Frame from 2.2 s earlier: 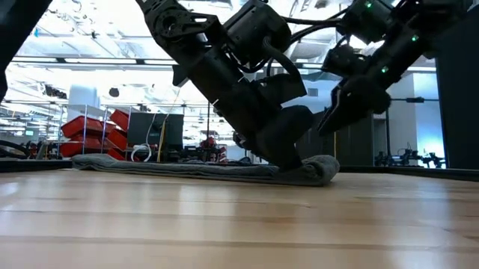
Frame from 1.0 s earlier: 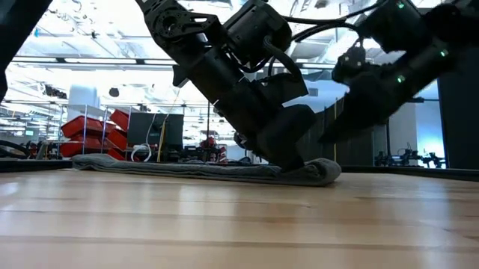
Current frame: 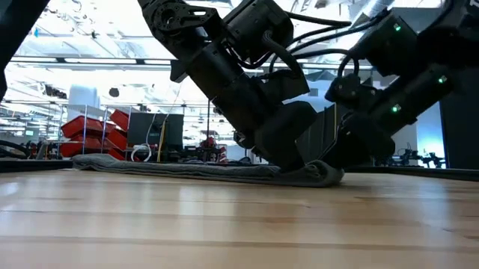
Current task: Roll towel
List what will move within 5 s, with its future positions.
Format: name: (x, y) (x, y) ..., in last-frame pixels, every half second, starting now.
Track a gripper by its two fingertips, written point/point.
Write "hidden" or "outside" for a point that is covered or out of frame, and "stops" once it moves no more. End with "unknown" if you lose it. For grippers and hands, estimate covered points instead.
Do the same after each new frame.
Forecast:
right gripper: (317, 168)/(314, 165) (318, 164)/(314, 161) (319, 159)/(315, 157) (320, 153)/(317, 150) (330, 168)/(327, 165) (337, 171)/(333, 168) (335, 157)/(331, 154) (332, 143)/(329, 139) (334, 148)/(331, 145) (337, 153)/(334, 150) (335, 157)/(332, 154)

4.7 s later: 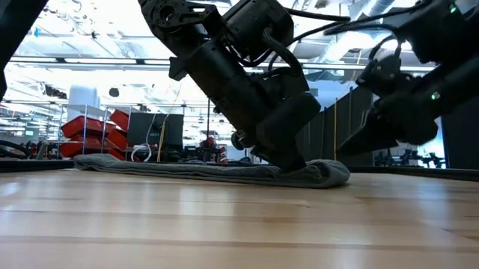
left gripper: (305, 171)/(300, 170) (305, 171)/(300, 170) (305, 160)/(300, 158) (304, 131)/(299, 130) (293, 114)/(289, 114) (254, 159)/(249, 159) (243, 170)/(239, 169) stops
right gripper: (338, 155)/(335, 152) (334, 159)/(331, 156) (330, 153)/(327, 150) (326, 134)/(323, 130) (314, 127)/(311, 123) (285, 156)/(277, 153) (273, 162)/(265, 158) (267, 164)/(260, 159) (262, 167)/(256, 162) (258, 170)/(252, 164) (262, 175)/(258, 168)

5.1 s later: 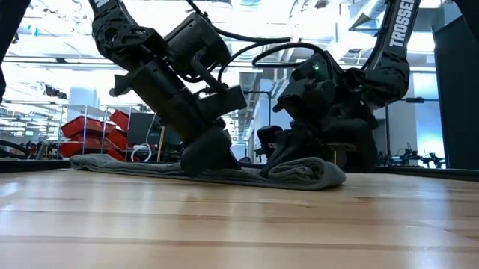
left gripper: (240, 172)/(236, 170) (237, 173)/(232, 172) (237, 173)/(232, 172) (259, 145)/(255, 144) (302, 156)/(289, 155) (321, 166)/(304, 166) (323, 169)/(306, 168) (322, 169)/(306, 168) (322, 169)/(306, 168) (306, 147)/(296, 147) (285, 157)/(278, 156)
right gripper: (264, 176)/(260, 169) (275, 178)/(268, 170) (281, 179)/(274, 171) (281, 179)/(273, 171) (277, 179)/(271, 171) (281, 171)/(274, 164) (287, 145)/(278, 142) (298, 154)/(289, 150) (299, 161)/(291, 156) (305, 165)/(297, 161) (309, 167)/(301, 163)

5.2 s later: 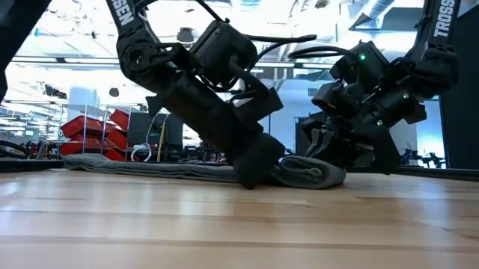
left gripper: (279, 167)/(271, 167) (283, 170)/(275, 168) (283, 170)/(276, 168) (284, 170)/(276, 168) (284, 170)/(276, 168) (281, 170)/(274, 168) (283, 170)/(275, 168) (292, 158)/(284, 158) (302, 147)/(294, 148) (301, 153)/(293, 155) (305, 162)/(297, 162)
right gripper: (309, 167)/(301, 163) (303, 158)/(296, 153) (306, 158)/(299, 154) (310, 158)/(303, 155) (305, 160)/(297, 155) (315, 164)/(305, 161) stops

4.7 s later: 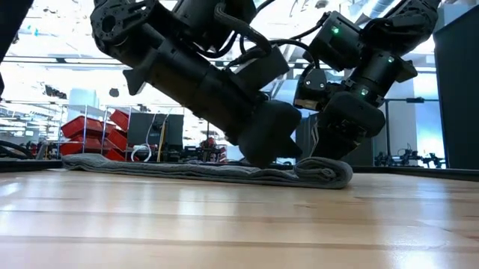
left gripper: (302, 155)/(295, 156) (307, 167)/(299, 167) (313, 168)/(304, 168) (319, 170)/(310, 169) (323, 163)/(312, 163) (344, 147)/(333, 148) (344, 170)/(332, 174) (344, 171)/(332, 175) (340, 179)/(329, 172) (340, 178)/(327, 166) (334, 171)/(322, 163)
right gripper: (318, 166)/(309, 161) (318, 166)/(309, 161) (318, 166)/(309, 161) (318, 166)/(309, 161) (320, 166)/(311, 162) (320, 166)/(311, 162) (326, 158)/(317, 154) (327, 163)/(321, 160) (325, 153)/(319, 150) (323, 149)/(317, 146) (325, 155)/(317, 151)

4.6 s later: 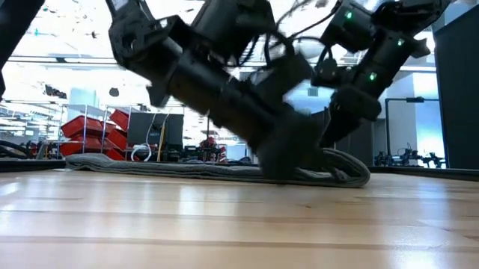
left gripper: (341, 177)/(326, 164) (332, 170)/(320, 163) (323, 162)/(314, 161) (322, 164)/(315, 164) (326, 170)/(319, 169) (326, 170)/(319, 169) (328, 162)/(321, 162) (322, 160)/(315, 160) (318, 169)/(311, 169) (323, 162)/(317, 162) (325, 159)/(319, 159)
right gripper: (323, 149)/(317, 146) (326, 156)/(317, 153) (329, 164)/(317, 160) (331, 166)/(320, 163) (333, 166)/(324, 162) (339, 166)/(332, 163) (344, 166)/(339, 164) (348, 167)/(343, 164) stops

